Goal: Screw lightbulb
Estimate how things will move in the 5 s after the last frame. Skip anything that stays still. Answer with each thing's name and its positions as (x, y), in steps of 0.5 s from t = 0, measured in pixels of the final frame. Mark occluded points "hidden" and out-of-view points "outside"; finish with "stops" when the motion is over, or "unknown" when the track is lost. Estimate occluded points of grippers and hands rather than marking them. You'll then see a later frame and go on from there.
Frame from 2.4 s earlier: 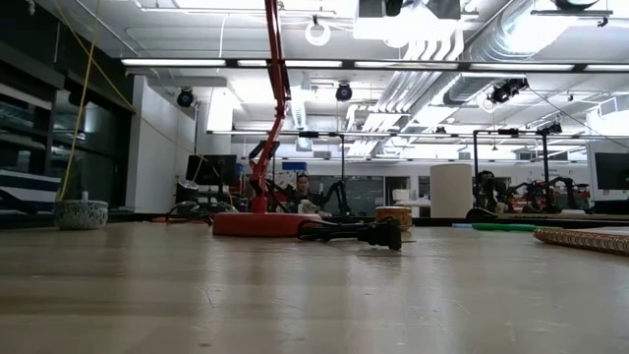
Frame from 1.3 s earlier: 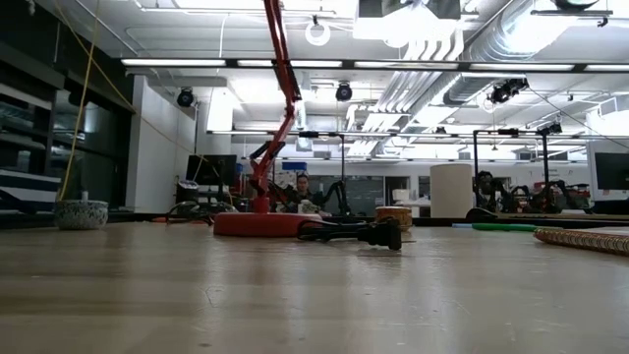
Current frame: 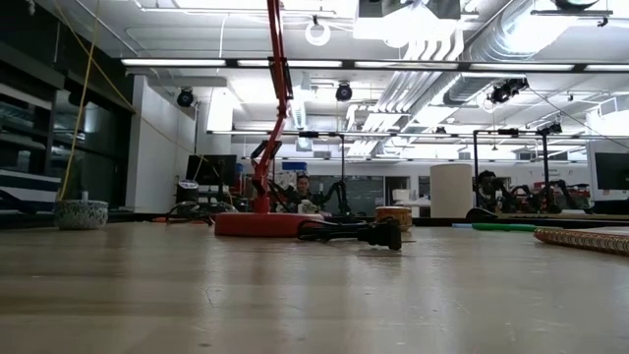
red desk lamp: (274, 141) (280, 141) (284, 141) (284, 141) (282, 141) (286, 141) (293, 141) stops

